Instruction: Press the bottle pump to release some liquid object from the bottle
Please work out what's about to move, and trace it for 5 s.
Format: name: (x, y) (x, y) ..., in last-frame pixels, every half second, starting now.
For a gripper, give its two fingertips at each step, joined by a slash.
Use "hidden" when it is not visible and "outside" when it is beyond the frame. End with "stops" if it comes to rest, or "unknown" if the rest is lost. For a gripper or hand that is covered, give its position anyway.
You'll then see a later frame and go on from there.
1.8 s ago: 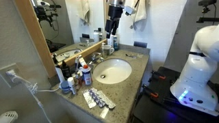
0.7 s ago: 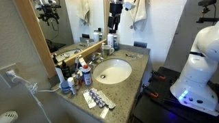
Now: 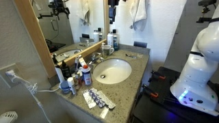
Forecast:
gripper: (113, 22)/(111, 24) (111, 24)/(110, 26) (108, 28)/(107, 31) (106, 33)/(104, 35) (105, 36)/(104, 37) (103, 37)/(103, 38) (104, 39)/(103, 40) (103, 42)/(103, 42) stops

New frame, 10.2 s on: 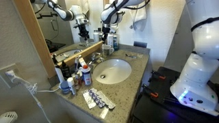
gripper: (104, 44)/(103, 44) (104, 44)/(103, 44) (104, 44)/(104, 44) (104, 44)/(104, 44) (104, 44)/(104, 44) (104, 44)/(104, 44) (104, 44)/(103, 44) (103, 43)/(103, 44) (103, 43)/(102, 43) (101, 40)/(101, 41) (101, 33)/(101, 33)

